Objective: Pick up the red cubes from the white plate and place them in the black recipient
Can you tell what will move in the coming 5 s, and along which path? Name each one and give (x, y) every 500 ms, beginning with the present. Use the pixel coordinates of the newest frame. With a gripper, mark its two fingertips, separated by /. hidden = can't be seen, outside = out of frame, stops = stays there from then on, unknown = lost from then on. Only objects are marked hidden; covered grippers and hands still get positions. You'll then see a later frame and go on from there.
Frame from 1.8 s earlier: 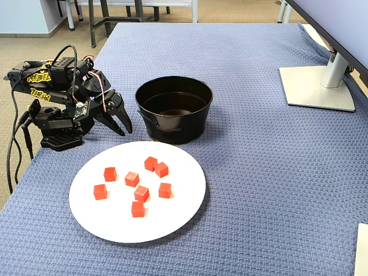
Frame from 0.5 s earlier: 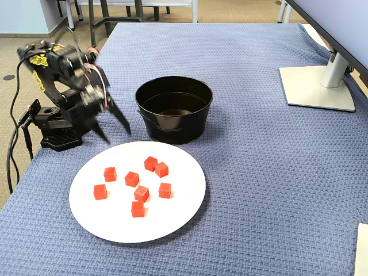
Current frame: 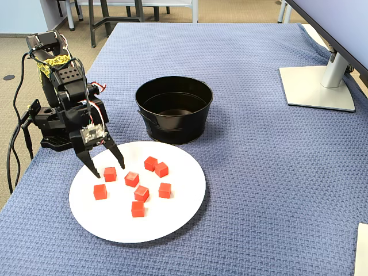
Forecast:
red cube: (110, 174) (110, 174) (110, 174) (109, 174) (130, 156) (157, 132) (184, 109) stops
red cube: (100, 192) (100, 192) (100, 192) (100, 192) (100, 192) (100, 192) (100, 192) (100, 192) (103, 184) (109, 164) (116, 144)
gripper: (103, 180)/(116, 175) (102, 181)/(114, 178) (106, 178)/(114, 176) (107, 180)/(109, 180) (118, 153)/(120, 152) (164, 78)/(167, 76) (139, 122)/(157, 113) (96, 181)/(113, 175) (92, 195)/(107, 191) (94, 198)/(99, 197) (114, 151)/(116, 151)

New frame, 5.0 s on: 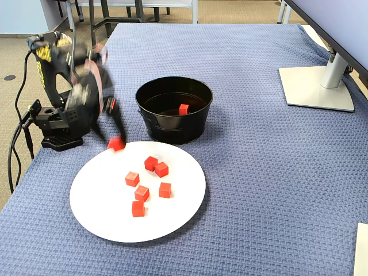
red cube: (116, 144) (154, 124) (177, 112) stops
red cube: (132, 179) (132, 179) (132, 179) (132, 179) (132, 179) (131, 179) (130, 176) (134, 155) (164, 102) (194, 112) (194, 112)
gripper: (114, 151)/(116, 151) (153, 89)/(162, 83) (133, 147)/(147, 141) (121, 179)/(132, 178) (124, 185)/(133, 185) (127, 185)/(135, 185) (126, 181)/(128, 181) (128, 162)/(130, 162) (165, 92)/(168, 90) (142, 133)/(160, 125) (131, 169)/(141, 167)

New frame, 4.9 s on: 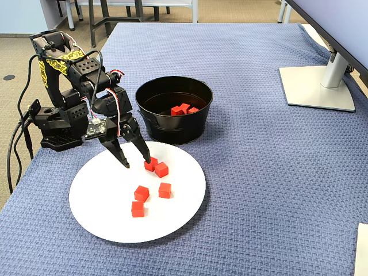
red cube: (151, 164) (151, 164) (151, 164) (151, 164) (151, 164) (150, 164) (150, 164) (150, 163) (152, 140) (155, 110) (160, 102)
gripper: (132, 169)/(142, 167) (133, 170)/(143, 169) (132, 164)/(141, 167) (138, 164)/(148, 167) (146, 160)/(156, 162) (145, 159)/(154, 161) (146, 161)/(153, 162) (144, 165)/(153, 166) (144, 165)/(147, 166) (136, 137)/(138, 137) (162, 82)/(179, 70)

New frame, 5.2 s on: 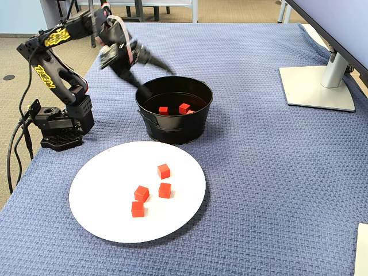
red cube: (164, 171) (164, 171) (164, 171) (164, 171) (164, 171) (162, 172) (159, 172) (154, 142) (175, 108) (180, 107) (179, 109)
gripper: (153, 98)/(171, 86) (138, 161)/(151, 158) (150, 162)/(166, 153) (153, 173)/(168, 163) (156, 177)/(170, 171) (155, 176)/(164, 173) (157, 176)/(158, 175) (156, 155)/(158, 155) (175, 88)/(177, 87) (153, 132)/(169, 123) (138, 180)/(150, 178)

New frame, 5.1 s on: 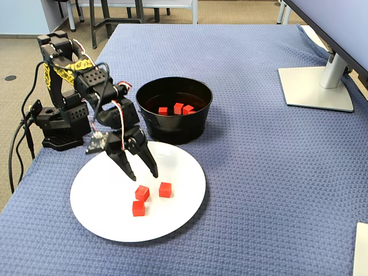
red cube: (141, 194) (141, 194) (141, 194) (140, 194) (137, 191) (136, 189) (136, 189) (136, 189) (135, 185) (144, 165) (160, 134)
gripper: (138, 183)/(150, 181) (135, 184)/(146, 184) (133, 197)/(145, 199) (132, 198)/(138, 199) (131, 197)/(132, 197) (131, 196)/(145, 199) (131, 192)/(149, 195) (134, 190)/(140, 191) (135, 189)/(137, 190) (139, 146)/(141, 145) (174, 88)/(185, 80)

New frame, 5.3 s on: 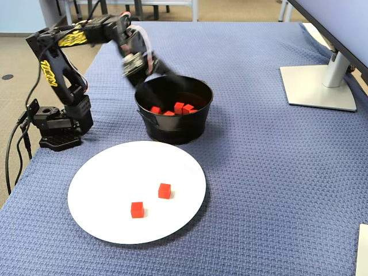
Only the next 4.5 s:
red cube: (165, 190) (165, 190) (165, 190) (165, 190) (165, 190) (164, 190) (161, 187) (159, 185) stops
gripper: (165, 113)/(182, 103) (140, 179)/(152, 178) (147, 184)/(160, 185) (153, 191)/(165, 192) (156, 196)/(168, 197) (155, 196)/(164, 197) (153, 194)/(160, 195) (153, 194)/(158, 194) (152, 190)/(165, 191) (151, 187)/(161, 188)

